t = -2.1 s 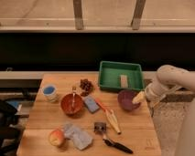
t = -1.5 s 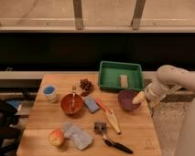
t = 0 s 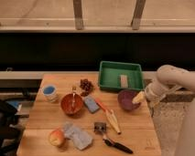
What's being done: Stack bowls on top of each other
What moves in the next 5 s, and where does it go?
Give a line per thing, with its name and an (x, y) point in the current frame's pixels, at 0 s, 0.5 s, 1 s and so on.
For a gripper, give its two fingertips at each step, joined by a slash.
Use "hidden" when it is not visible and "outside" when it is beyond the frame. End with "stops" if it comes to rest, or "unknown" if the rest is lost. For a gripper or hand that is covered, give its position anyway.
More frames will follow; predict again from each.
robot's right gripper: (135, 102)/(152, 105) (135, 102)/(153, 104) (123, 98)/(139, 98) (105, 96)/(120, 93) (105, 96)/(120, 94) (98, 94)/(113, 91) (90, 93)/(103, 90) (83, 93)/(96, 88) (79, 100)/(91, 94) (77, 105)/(89, 98) (79, 106)/(84, 103)

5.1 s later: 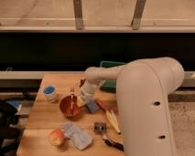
red bowl: (71, 106) (72, 108) (77, 100) (86, 88) (102, 81) (121, 79) (134, 84) (133, 90) (126, 93) (127, 96) (128, 97)
metal spoon: (72, 101) (71, 105) (74, 97) (80, 89) (94, 85) (113, 82) (127, 84) (126, 89) (118, 91) (121, 94) (122, 95)
robot's right gripper: (80, 105)/(84, 103) (83, 103)/(84, 102) (85, 94)/(86, 94) (95, 82)/(96, 82) (111, 76)/(112, 75) (133, 76)/(134, 76) (149, 84)/(150, 84) (145, 91)/(146, 91) (136, 94)/(138, 95) (133, 95)/(146, 100) (131, 91)/(148, 97)

